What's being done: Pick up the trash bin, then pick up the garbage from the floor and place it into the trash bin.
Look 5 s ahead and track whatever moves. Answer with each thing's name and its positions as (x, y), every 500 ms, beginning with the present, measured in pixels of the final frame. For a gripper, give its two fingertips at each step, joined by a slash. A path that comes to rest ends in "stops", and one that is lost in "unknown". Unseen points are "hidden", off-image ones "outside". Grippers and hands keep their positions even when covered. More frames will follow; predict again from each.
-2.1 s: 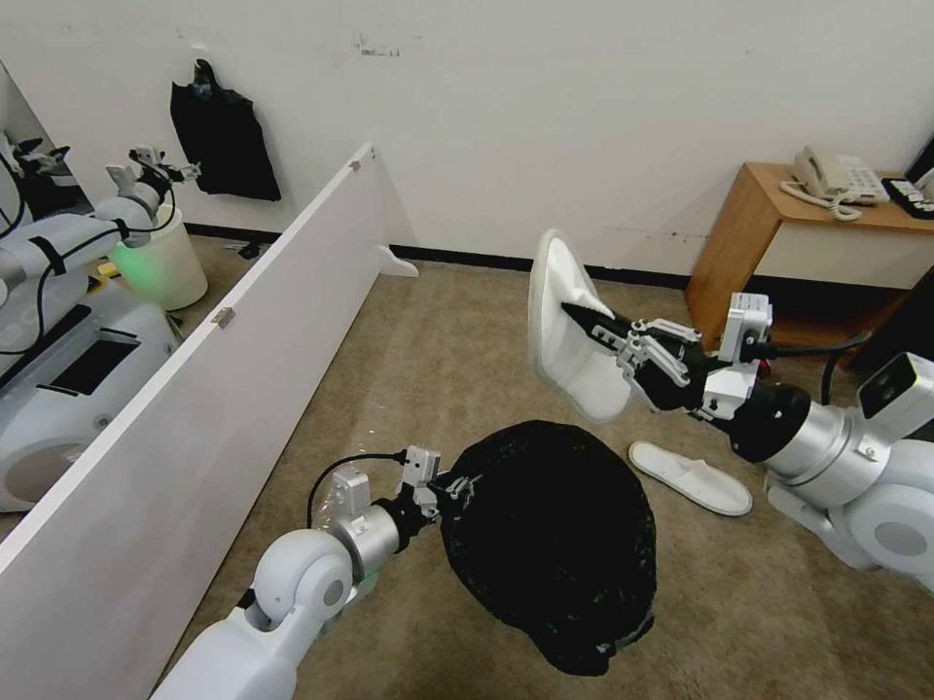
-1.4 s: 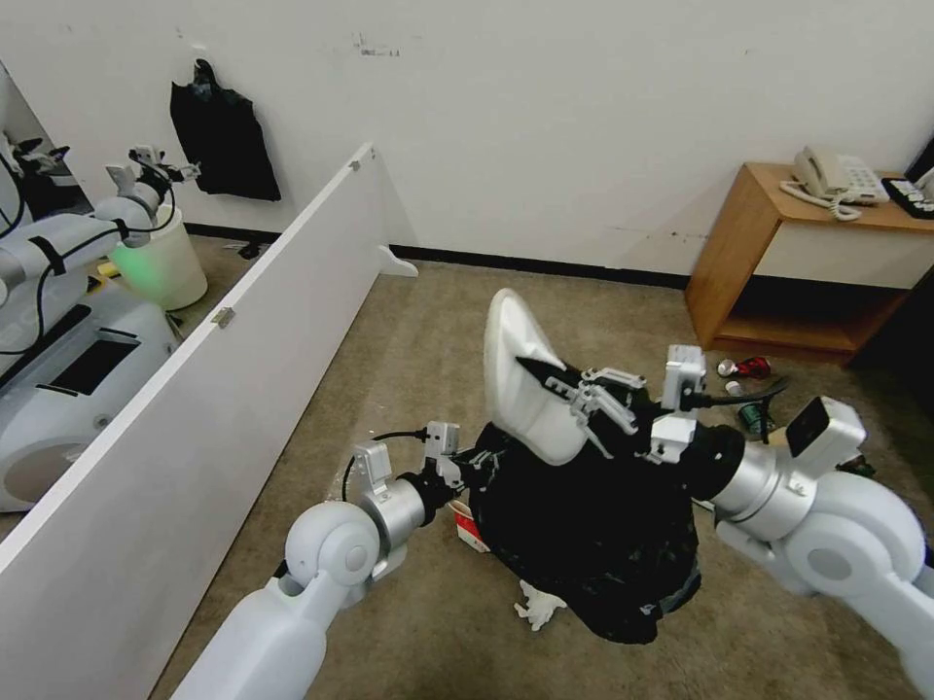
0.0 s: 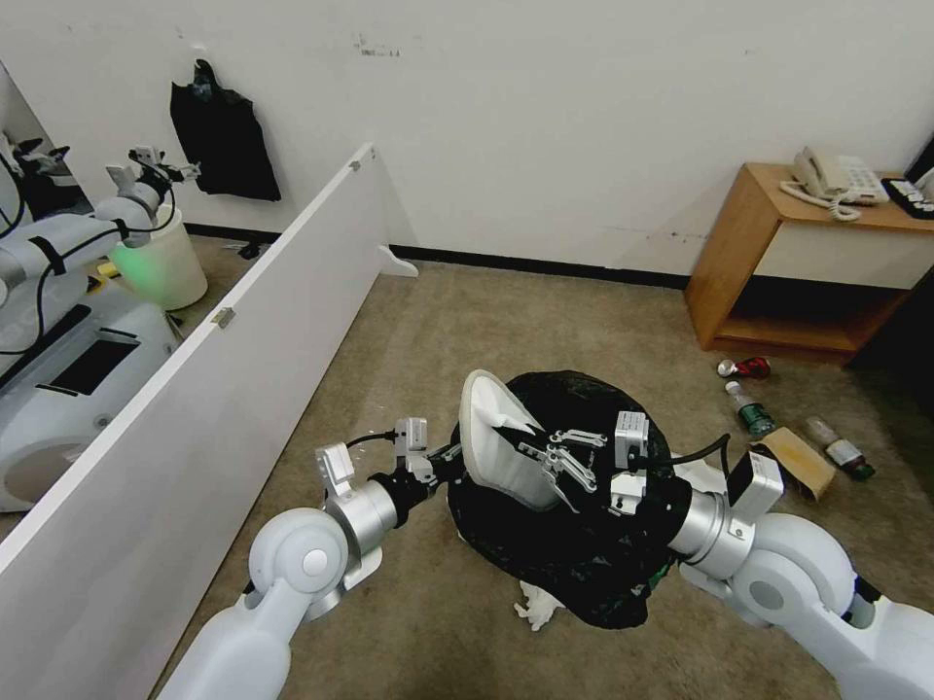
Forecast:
trash bin with black liner: (560, 496) (549, 499) (539, 496) (529, 493) (497, 500) (454, 512) (408, 511) (378, 502) (377, 495) stops
white slipper: (506, 442) (487, 459) (480, 475) (473, 491) (445, 506) (405, 523) (363, 526) (336, 521) stops
robot's left gripper: (492, 437)/(494, 436) (480, 439)/(482, 439) (475, 437)/(477, 437) (460, 437)/(462, 437) (408, 459)/(410, 458) (373, 479)/(375, 479) (333, 483)/(336, 482) (296, 476)/(299, 476) stops
robot's right gripper: (503, 426)/(503, 426) (502, 424)/(494, 439) (512, 418)/(487, 462) (518, 418)/(489, 468) (572, 337)/(539, 386) (630, 297)/(593, 336) (633, 354)/(589, 384) (624, 439)/(573, 454) (620, 496)/(565, 501) (639, 557)/(581, 551) (634, 585)/(577, 570)

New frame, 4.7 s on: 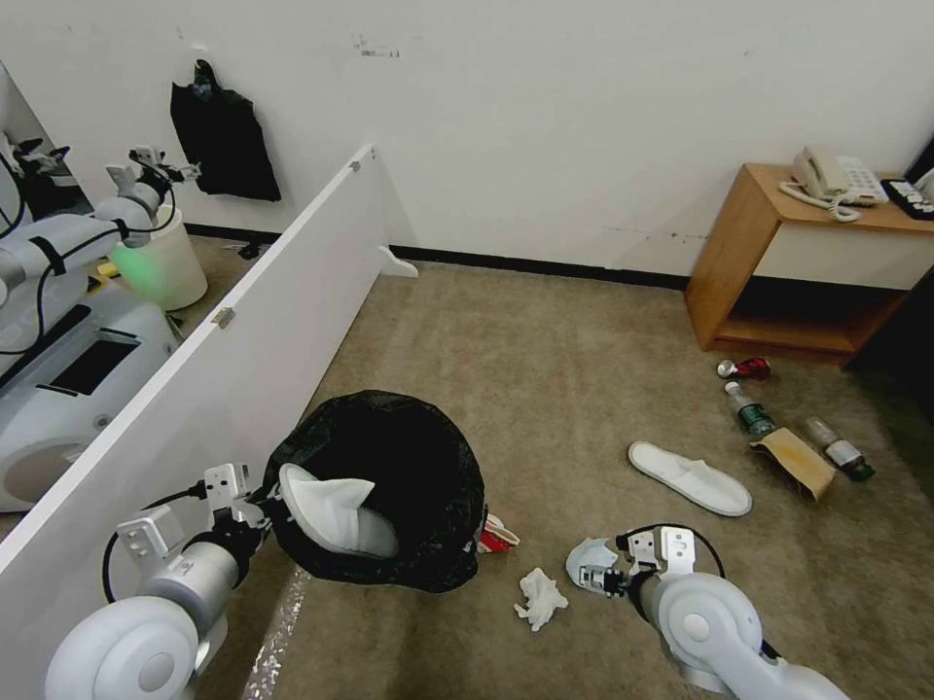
robot's right gripper: (642, 580)/(583, 570) (623, 573)/(567, 558) (608, 564)/(554, 548) (600, 563)/(550, 545) (617, 559)/(567, 539) (628, 566)/(578, 546) (642, 570)/(592, 550) (639, 569)/(588, 550) (623, 569)/(572, 552) (606, 562)/(578, 552) (587, 555)/(587, 555)

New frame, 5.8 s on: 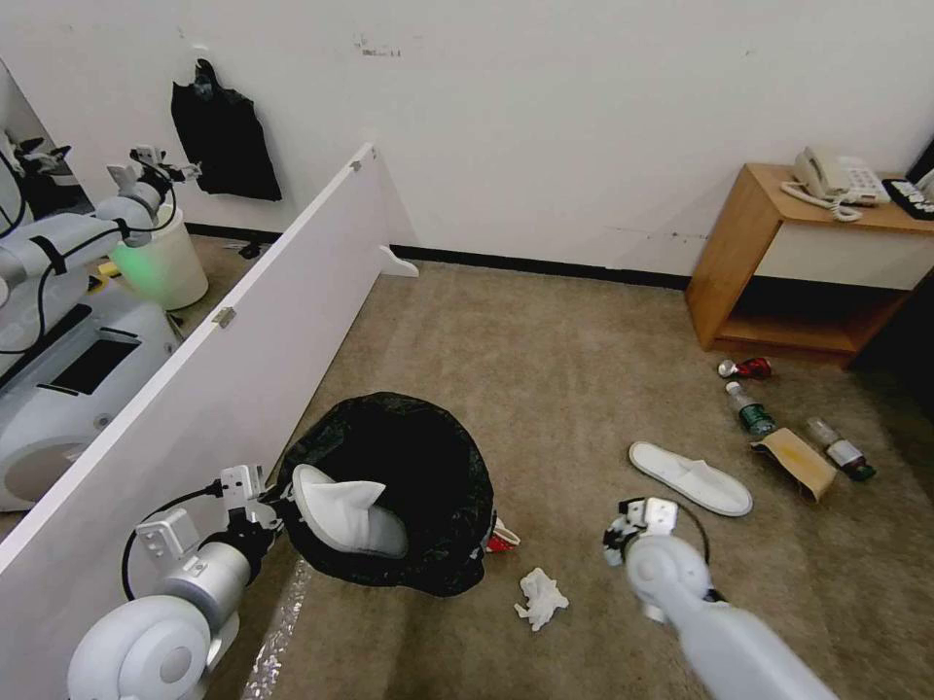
trash bin with black liner: (385, 494) (412, 514) (449, 541) (476, 554) (496, 556) (509, 549) (518, 537) (524, 529) (519, 530) (513, 523) (506, 519)
white slipper: (346, 515) (369, 527) (404, 545) (430, 554) (447, 554) (459, 547) (467, 536) (473, 529) (468, 530) (463, 524) (458, 522)
light blue face mask: (623, 540) (670, 465) (696, 362) (668, 304) (618, 325) (582, 368) (557, 404) (535, 436) (522, 447) (501, 480) (480, 497)
robot's left gripper: (314, 468)/(316, 467) (335, 476)/(337, 475) (378, 495)/(380, 495) (406, 501)/(408, 501) (426, 500)/(428, 500) (437, 485)/(439, 485) (446, 476)/(448, 476) (448, 476)/(450, 476) (440, 478)/(442, 478) (435, 471)/(437, 471) (430, 469)/(432, 469)
robot's right gripper: (622, 529)/(622, 529) (666, 471)/(666, 471) (688, 352)/(688, 352) (671, 284)/(671, 284) (609, 321)/(609, 321) (569, 371)/(568, 371) (538, 413)/(538, 414) (529, 434)/(529, 434) (530, 434)/(514, 450) (530, 443)/(503, 471) (531, 449)/(503, 477)

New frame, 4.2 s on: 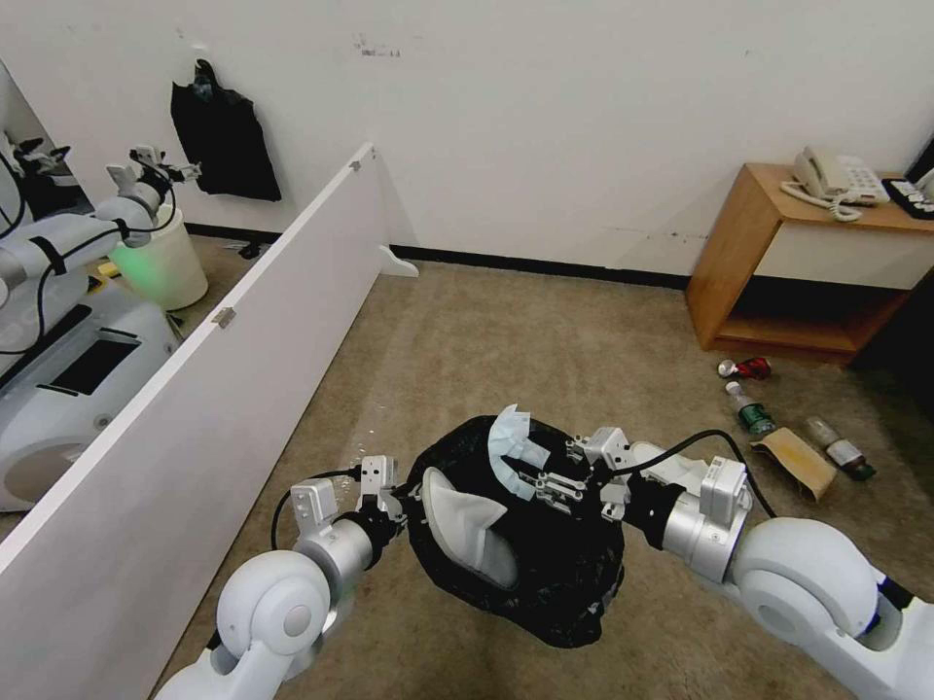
trash bin with black liner: (517, 528) (511, 519) (495, 520) (467, 522) (428, 535) (412, 540) (395, 529) (395, 522) (393, 515) stops
white slipper: (466, 528) (461, 522) (448, 524) (423, 528) (386, 546) (370, 553) (355, 547) (356, 541) (355, 534) (353, 530) (355, 526)
light blue face mask: (515, 452) (492, 499) (470, 499) (444, 502) (405, 517) (389, 523) (372, 515) (374, 510) (372, 505) stops
robot's left gripper: (440, 477)/(442, 477) (434, 469)/(436, 469) (427, 472)/(429, 471) (395, 480)/(397, 480) (345, 496)/(348, 496) (333, 506)/(335, 505) (317, 500)/(319, 500) (319, 496)/(322, 495) (318, 491)/(320, 491) (317, 484)/(319, 484) (319, 479)/(321, 479)
robot's right gripper: (533, 433)/(508, 459) (529, 447)/(502, 475) (531, 449)/(504, 477) (555, 398)/(524, 426) (582, 375)/(544, 396) (618, 401)/(562, 420) (599, 479)/(545, 484) (590, 535)/(536, 532) (582, 553)/(529, 548) (578, 570)/(526, 564) (570, 584)/(519, 575)

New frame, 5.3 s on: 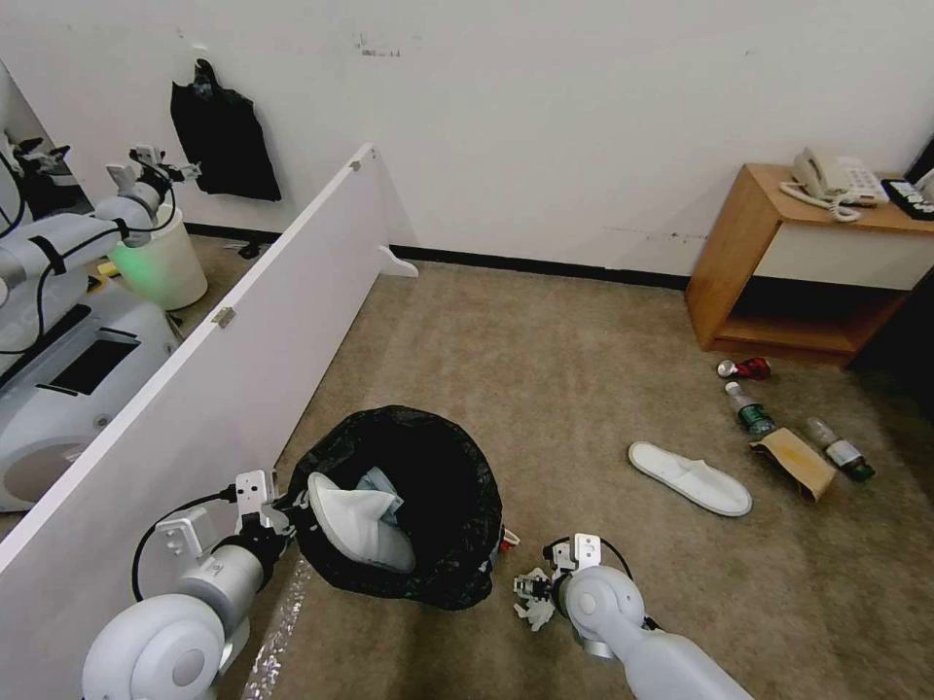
crumpled white tissue: (540, 599) (540, 599) (555, 606) (555, 609) (552, 608) (546, 607) (544, 604) (541, 602) (541, 602) (557, 603) (567, 597)
robot's right gripper: (569, 590)/(518, 582) (571, 597)/(521, 588) (609, 601)/(558, 591) (605, 607)/(553, 597) (594, 610)/(542, 600) (575, 610)/(523, 602) (564, 605)/(517, 597) (564, 602)/(519, 595) (565, 604)/(520, 597) (562, 605)/(541, 602) (558, 602)/(558, 602)

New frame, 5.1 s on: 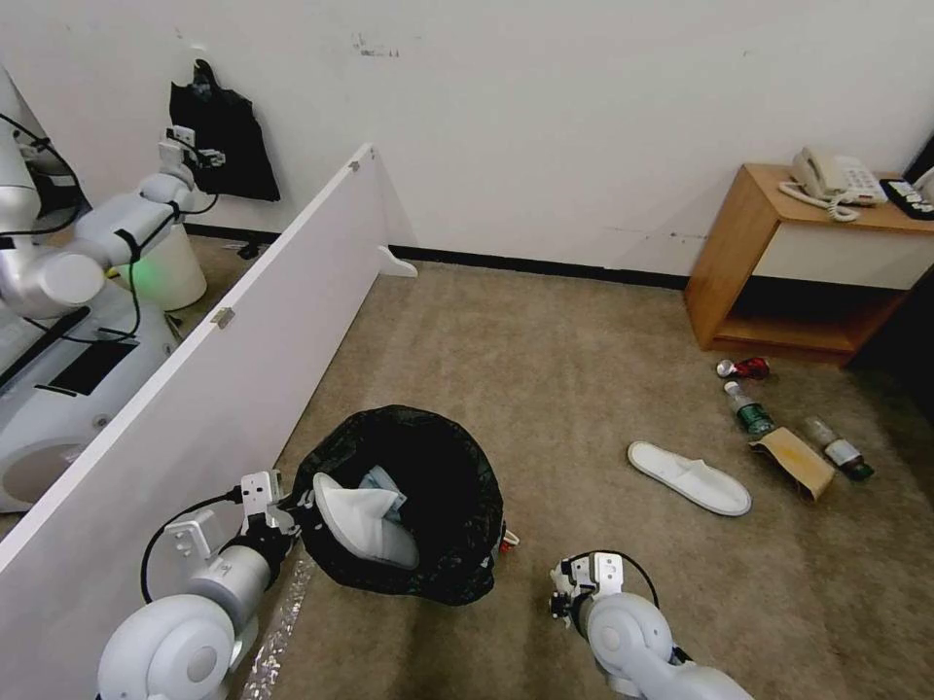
trash bin with black liner: (398, 505) (406, 517) (410, 545) (415, 573) (423, 588) (428, 578) (425, 564) (421, 553) (418, 548) stops
white slipper: (362, 524) (368, 533) (370, 554) (373, 578) (382, 594) (388, 578) (384, 567) (379, 560) stops
light blue face mask: (379, 496) (386, 504) (389, 525) (393, 549) (403, 566) (408, 554) (404, 542) (400, 532) (396, 529) stops
crumpled white tissue: (569, 595) (614, 532) (643, 456) (629, 392) (568, 359) (500, 370) (438, 405) (421, 460) (441, 485) (431, 500) hidden
robot's left gripper: (325, 479)/(328, 479) (331, 480)/(333, 480) (337, 499)/(340, 499) (340, 532)/(343, 532) (353, 538)/(355, 538) (360, 526)/(362, 526) (354, 514)/(356, 514) (347, 510)/(350, 509) stops
robot's right gripper: (559, 598)/(559, 598) (594, 556)/(594, 556) (645, 464)/(644, 464) (626, 387)/(626, 387) (559, 368)/(559, 368) (492, 380)/(492, 380) (417, 412)/(417, 412) (417, 474)/(417, 474) (443, 502)/(443, 502) (439, 504)/(425, 518) (450, 503)/(418, 533)

